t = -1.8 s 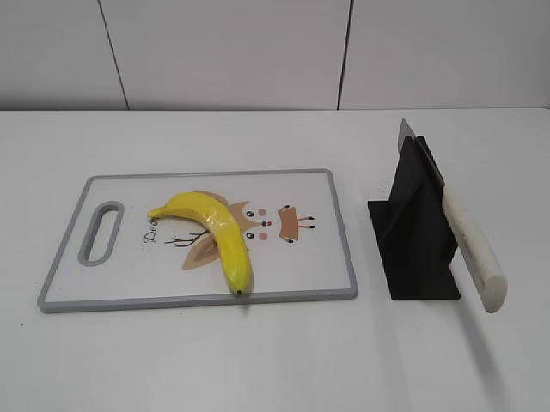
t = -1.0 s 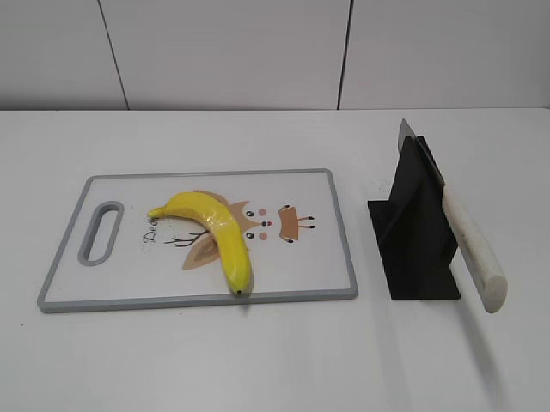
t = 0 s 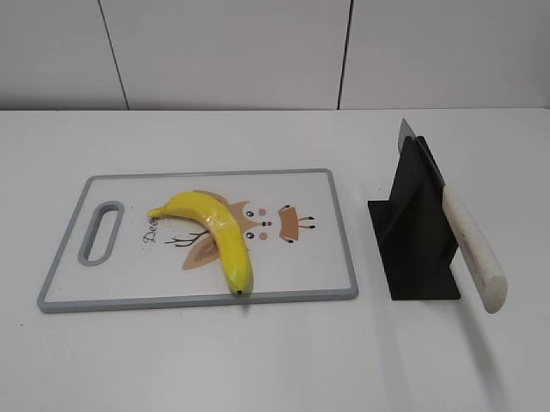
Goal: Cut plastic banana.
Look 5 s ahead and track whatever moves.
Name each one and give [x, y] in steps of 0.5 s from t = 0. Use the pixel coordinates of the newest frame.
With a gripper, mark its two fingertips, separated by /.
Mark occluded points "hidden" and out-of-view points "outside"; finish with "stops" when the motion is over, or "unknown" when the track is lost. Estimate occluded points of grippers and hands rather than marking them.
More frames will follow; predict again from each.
knife with white handle: [450, 208] [450, 208] [450, 208] [450, 208] [450, 208] [446, 185] [440, 147] [430, 109] [320, 79] [272, 148] [245, 143]
robot's left gripper: outside outside outside outside outside outside outside outside outside outside [129, 109]/[122, 162]
robot's right gripper: outside outside [470, 240]/[521, 232] [450, 270]/[490, 268] [454, 271]/[473, 272] [465, 259]/[485, 261] [479, 189]/[499, 191] [459, 123]/[475, 118] [384, 99]/[391, 90] [365, 156]/[363, 144] [347, 135]/[343, 123]

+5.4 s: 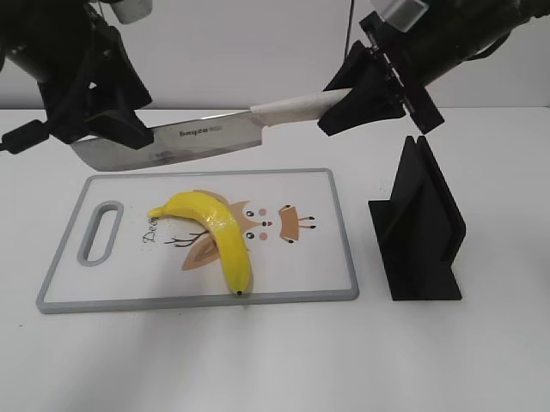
knife with white handle: [226, 130] [218, 115] [221, 136] [226, 166] [231, 196] [233, 197] [234, 181] [235, 150] [244, 143] [294, 128] [348, 113]
robot's left gripper: [161, 101]/[155, 148] [151, 131]/[149, 138] [144, 138]/[144, 139] [152, 142]/[152, 143] [170, 198]/[170, 199] [184, 234]/[184, 236] [172, 185]/[173, 186] [161, 155]/[164, 174] [149, 66]/[166, 116] outside/[16, 45] outside
robot's right gripper: [318, 129]/[314, 117] [304, 118]/[300, 106] [300, 132]/[299, 121] [308, 147]/[307, 135] [316, 192]/[315, 180] [319, 227]/[317, 216] [324, 176]/[322, 164] [324, 153]/[322, 142] [337, 146]/[334, 135] [342, 116]/[349, 110] [364, 93]/[377, 92]

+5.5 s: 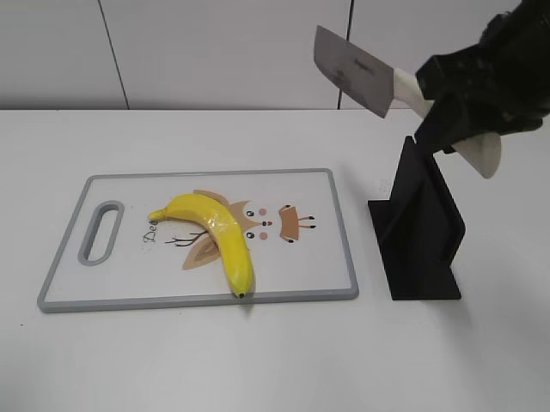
knife with white handle: [404, 97] [460, 100] [469, 151] [467, 151] [465, 152] [458, 176] [458, 196] [461, 206] [459, 210] [457, 214] [455, 218]
robot's right gripper: [423, 146]/[439, 146] [480, 152]/[498, 152] [489, 202]/[508, 203] [486, 194]/[505, 196] [475, 194]/[493, 195] [464, 226]/[481, 227] [467, 256]/[485, 257] [469, 268]/[488, 269] [438, 259]/[501, 264] [471, 139]/[538, 138] outside

